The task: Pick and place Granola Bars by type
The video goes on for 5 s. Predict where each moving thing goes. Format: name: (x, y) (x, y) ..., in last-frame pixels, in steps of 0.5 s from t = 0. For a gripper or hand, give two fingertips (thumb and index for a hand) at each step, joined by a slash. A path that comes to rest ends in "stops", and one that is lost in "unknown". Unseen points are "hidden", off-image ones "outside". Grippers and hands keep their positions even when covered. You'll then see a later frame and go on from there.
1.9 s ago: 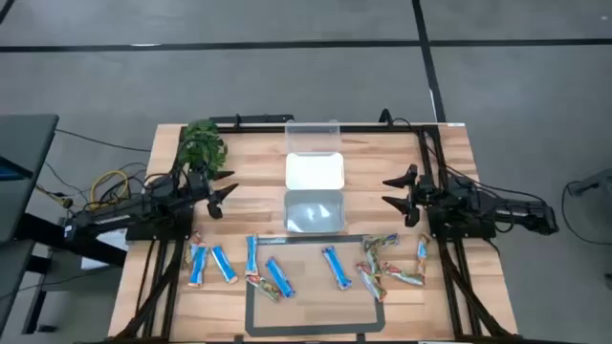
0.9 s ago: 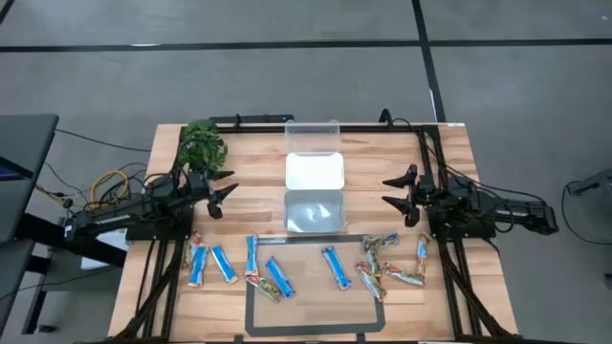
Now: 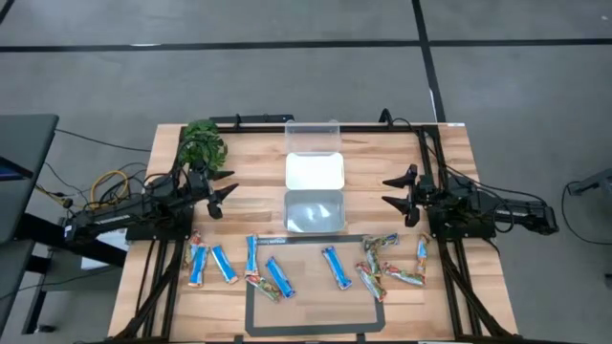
blue granola bar: (280, 277) (280, 277) (280, 277) (280, 277) (280, 277) (280, 277) (280, 277) (281, 279) (317, 291) (331, 264) (346, 236)
robot's left gripper: (235, 173)/(238, 184) (240, 186)/(241, 191) (253, 194)/(255, 202) (282, 220)/(277, 232) (270, 266)/(260, 274) (279, 272)/(270, 279) (284, 268)/(275, 274) (280, 274)/(278, 276) (315, 283)/(313, 286) (338, 279)/(336, 282) (344, 228)/(343, 232)

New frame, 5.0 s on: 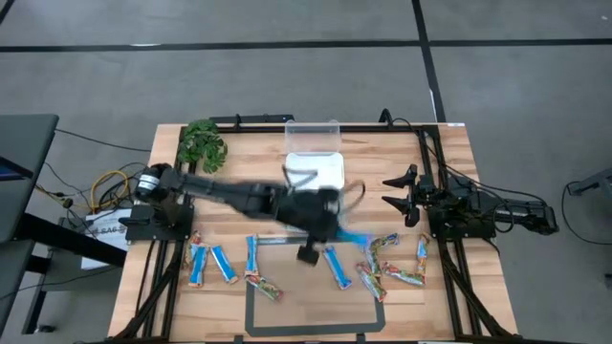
blue granola bar: (346, 236) (330, 127) (318, 110) (318, 130) (307, 150) (307, 150) hidden (307, 150) stops
human hand: outside outside (281, 342)/(275, 340) (295, 342)/(289, 334) (293, 342)/(286, 333) outside outside outside outside outside outside
robot's left gripper: (344, 228)/(343, 232) (324, 129)/(325, 131) (314, 117)/(315, 119) (312, 135)/(313, 137) (307, 134)/(310, 141) (321, 127)/(324, 135) (344, 153)/(343, 164) (330, 216)/(324, 226) (328, 253)/(320, 261) (341, 261)/(334, 268) (342, 263)/(334, 269)

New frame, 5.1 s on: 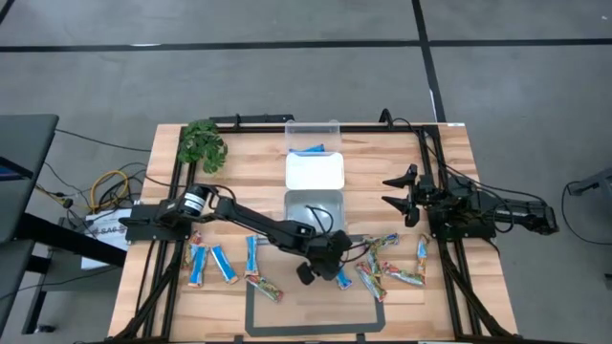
blue granola bar: (336, 268) (335, 268) (341, 265) (352, 259) (352, 239) (343, 158) (327, 124) (314, 118) (309, 130) (306, 137) (305, 137)
robot's left gripper: (341, 263)/(334, 270) (339, 264)/(333, 269) (338, 263)/(338, 264) (354, 253)/(353, 255) (352, 238)/(351, 240) (346, 153)/(346, 155) (322, 108)/(323, 109) (308, 124)/(309, 126) (305, 139)/(306, 140) (303, 136)/(306, 141) (311, 130)/(314, 136)

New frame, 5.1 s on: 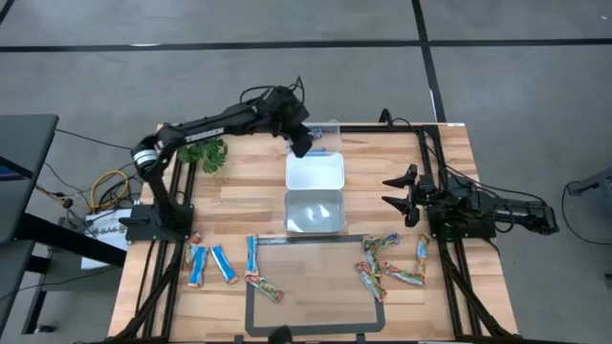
light blue granola bar: (251, 255) (251, 255) (251, 255) (251, 255) (251, 255) (252, 255) (254, 256) (265, 253) (293, 227) (297, 210) (299, 207)
robot's left gripper: (309, 131)/(313, 137) (307, 150)/(308, 158) (287, 193)/(288, 201) (248, 220)/(253, 224) (243, 239)/(250, 241) (249, 254)/(256, 256) (254, 256)/(259, 258) (269, 258)/(271, 260) (297, 229)/(298, 231) (302, 210)/(303, 212) (303, 206)/(304, 208)

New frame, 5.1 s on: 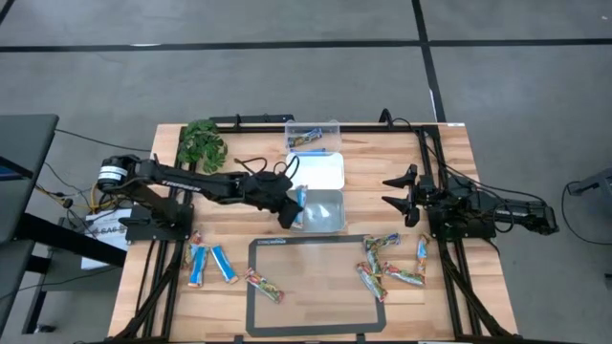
green and red granola bar: (264, 286) (264, 286) (264, 286) (264, 286) (264, 286) (264, 285) (269, 281) (296, 262) (323, 243) (318, 174) (314, 158)
robot's left gripper: (301, 206)/(303, 209) (303, 209)/(307, 215) (299, 242)/(296, 251) (261, 278)/(255, 286) (259, 279)/(253, 287) (262, 279)/(256, 287) (265, 285)/(264, 287) (300, 276)/(299, 278) (321, 237)/(320, 239) (313, 164)/(313, 166) (308, 157)/(309, 160)

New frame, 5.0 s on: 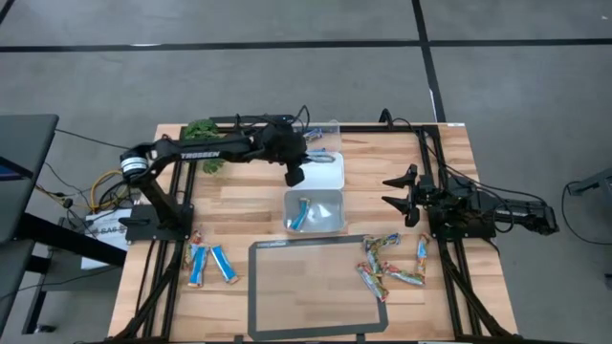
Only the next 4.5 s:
green and red granola bar: (314, 158) (316, 163) (317, 169) (319, 174) stops
robot's left gripper: (308, 157)/(309, 160) (307, 157)/(309, 165) (293, 167)/(295, 175) (246, 212)/(251, 217) (202, 236)/(209, 240) (179, 249)/(188, 253) (183, 253)/(191, 257) (188, 256)/(196, 259) (199, 261)/(207, 265) (229, 268)/(236, 272)

